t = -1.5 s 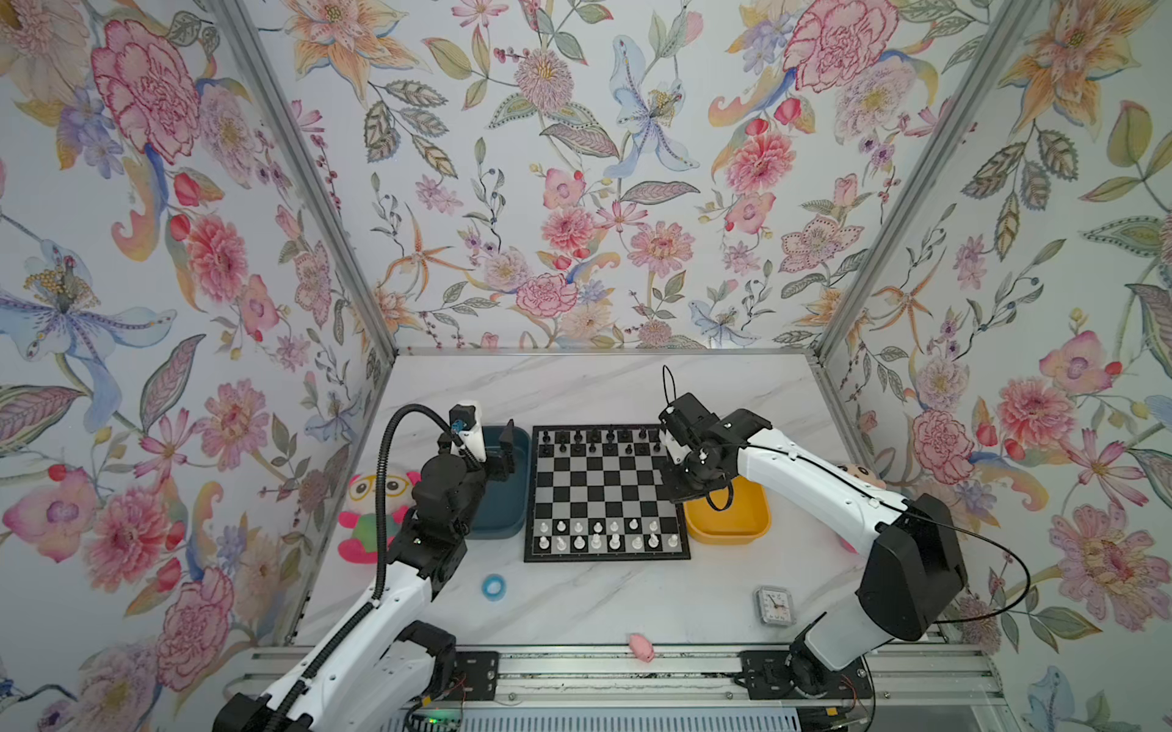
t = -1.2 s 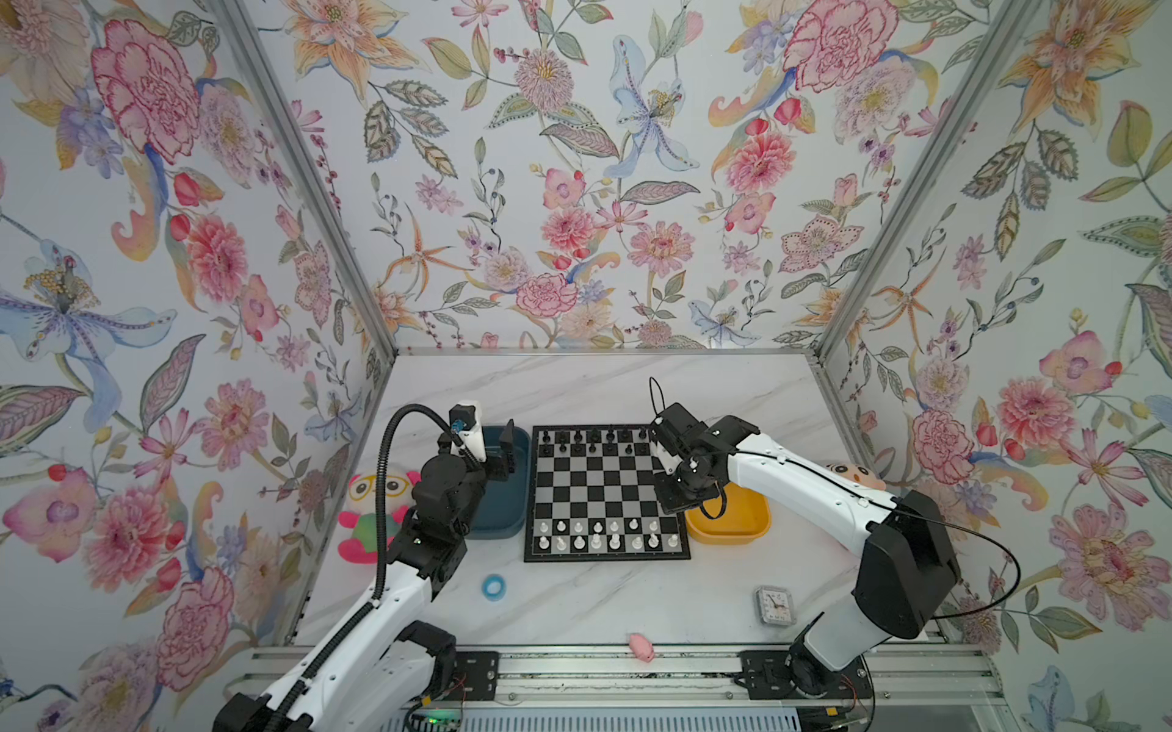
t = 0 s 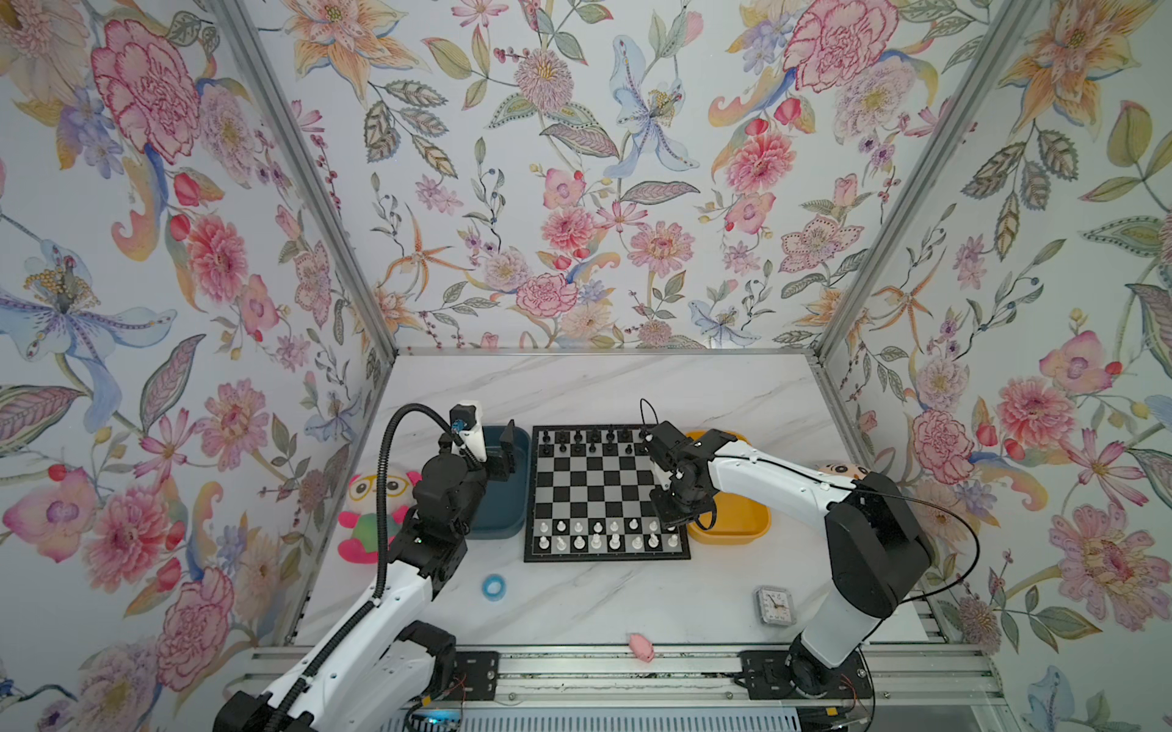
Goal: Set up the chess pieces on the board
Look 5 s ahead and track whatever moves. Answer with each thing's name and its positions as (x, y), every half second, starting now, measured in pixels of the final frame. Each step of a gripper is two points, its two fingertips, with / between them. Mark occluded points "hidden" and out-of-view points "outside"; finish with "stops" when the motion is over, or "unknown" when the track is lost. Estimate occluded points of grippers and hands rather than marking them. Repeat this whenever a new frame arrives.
robot's left gripper: (473, 420)/(513, 423) (473, 419)/(512, 422) (473, 420)/(512, 422) (473, 420)/(512, 422) (473, 420)/(512, 422) (473, 420)/(512, 423) (474, 420)/(513, 423) (474, 420)/(513, 423) (471, 419)/(512, 422) (452, 419)/(506, 422) (432, 446)/(483, 444)
robot's right gripper: (669, 522)/(672, 521) (669, 523)/(672, 522) (669, 523)/(671, 522) (669, 523)/(671, 522) (669, 523)/(671, 522) (669, 523)/(671, 522) (666, 524)/(674, 522) (664, 519)/(676, 517) (692, 452)/(718, 450) (757, 412)/(813, 418) (767, 433)/(821, 438)

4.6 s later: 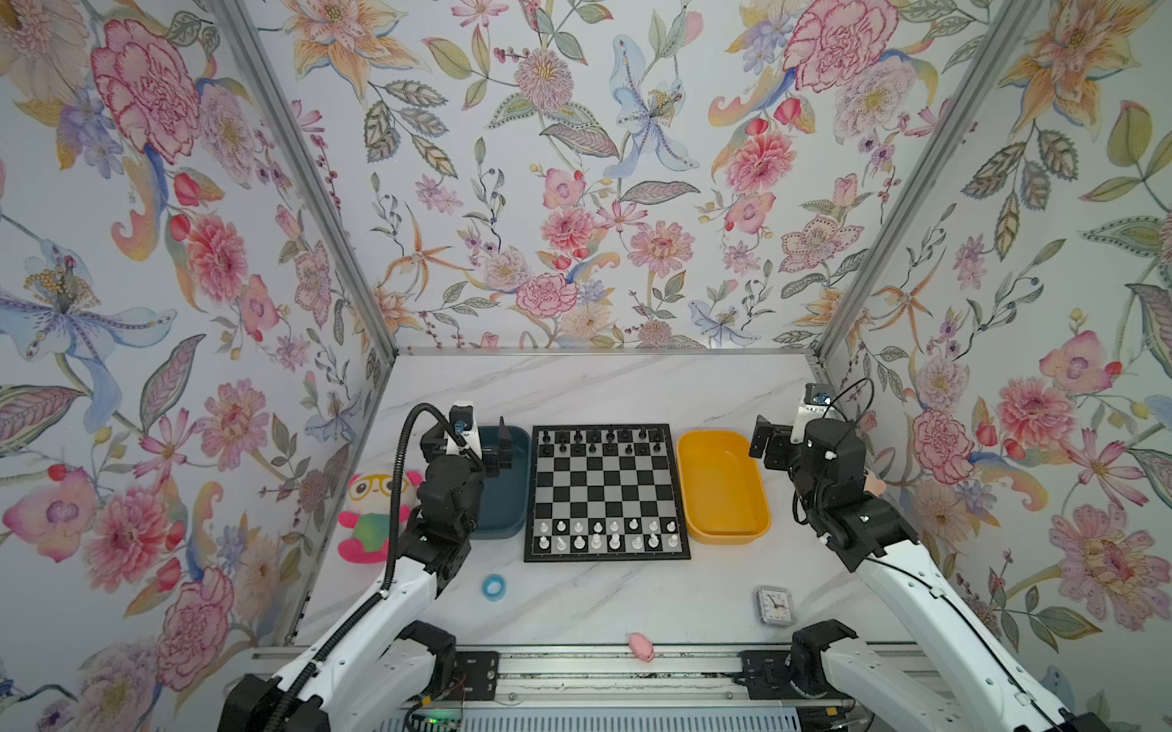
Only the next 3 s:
robot's left gripper: (447, 419)/(501, 420) (428, 450)/(479, 447) (412, 450)/(465, 443) (414, 471)/(464, 465) (411, 465)/(460, 458) (413, 455)/(462, 448) (413, 455)/(462, 449)
robot's right gripper: (759, 419)/(815, 424) (770, 438)/(823, 445) (757, 446)/(805, 450) stops

